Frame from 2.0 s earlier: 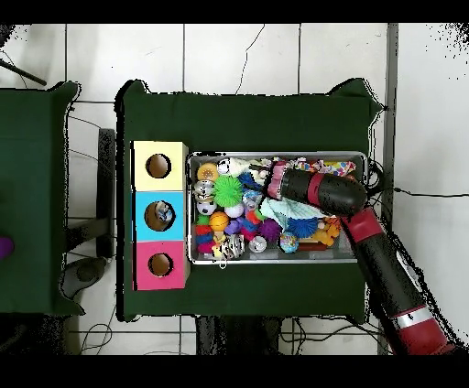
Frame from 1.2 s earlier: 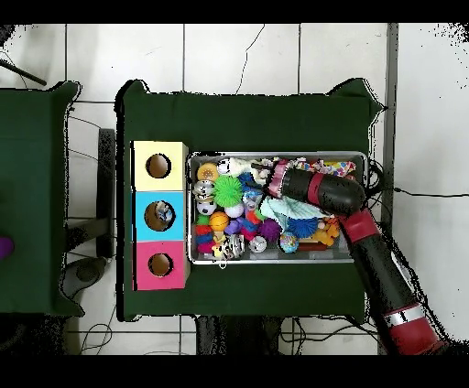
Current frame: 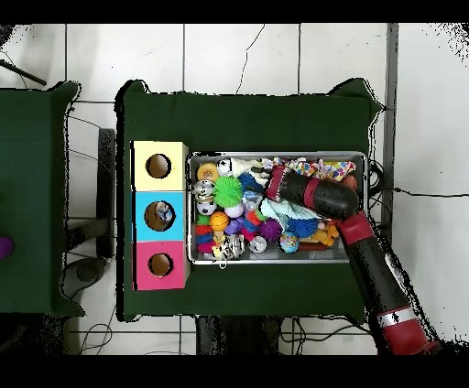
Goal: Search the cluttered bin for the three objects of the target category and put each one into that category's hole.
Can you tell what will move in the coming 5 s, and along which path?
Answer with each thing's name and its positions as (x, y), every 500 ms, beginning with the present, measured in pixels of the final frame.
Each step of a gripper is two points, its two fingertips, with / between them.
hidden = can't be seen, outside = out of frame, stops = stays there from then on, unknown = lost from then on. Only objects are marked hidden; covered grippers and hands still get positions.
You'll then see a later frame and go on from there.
gripper: (248, 183)/(252, 170) (243, 186)/(245, 173) (237, 202)/(239, 188) (237, 211)/(238, 197) (237, 212)/(238, 197) (236, 212)/(237, 197) (233, 212)/(234, 197) (234, 209)/(235, 194) (240, 202)/(241, 188) stops

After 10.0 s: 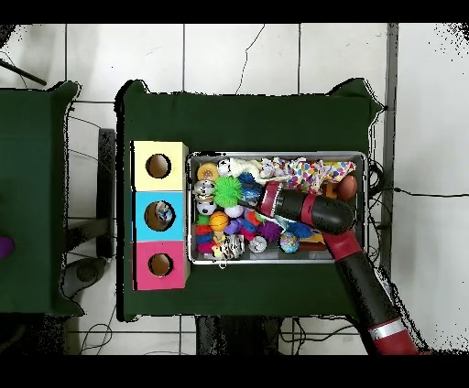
green spiky ball: (228, 191) (228, 191) (228, 191) (228, 191) (228, 191) (228, 191) (228, 191) (230, 192) (231, 192) (232, 193) (239, 196)
gripper: (240, 198)/(244, 185) (239, 199)/(243, 186) (238, 199)/(242, 186) (239, 199)/(242, 186) (239, 198)/(242, 186) (241, 192)/(241, 192) (242, 192)/(242, 192) (245, 194)/(245, 194) (248, 193)/(248, 193) (251, 196)/(251, 196) (253, 200)/(253, 200)

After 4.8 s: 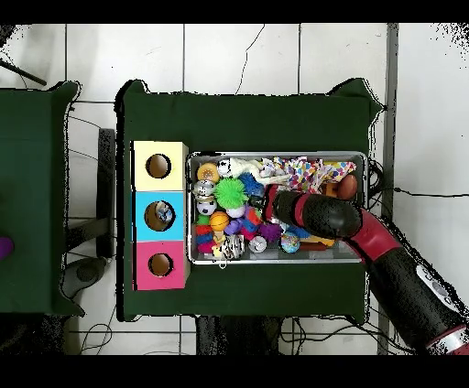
green spiky ball: (232, 193) (245, 198) (254, 203) (250, 207) (243, 213) stops
gripper: (252, 199)/(252, 199) (253, 201)/(253, 201) (257, 202)/(257, 202) (256, 209)/(256, 209) (257, 209)/(257, 209) (258, 208)/(258, 208) (255, 209)/(255, 209) (253, 212)/(253, 212) (247, 214)/(247, 214) (247, 218)/(247, 218) (248, 219)/(248, 219)

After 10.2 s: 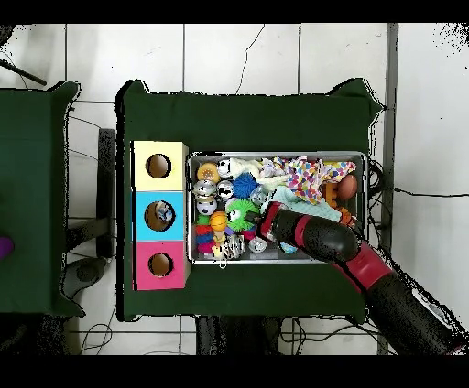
gripper: (248, 214)/(248, 214) (246, 215)/(246, 215) (248, 217)/(248, 217) (256, 219)/(256, 219) (260, 214)/(260, 214) (263, 203)/(263, 203) (273, 203)/(273, 203) (275, 210)/(279, 196) (277, 208)/(280, 194) stops

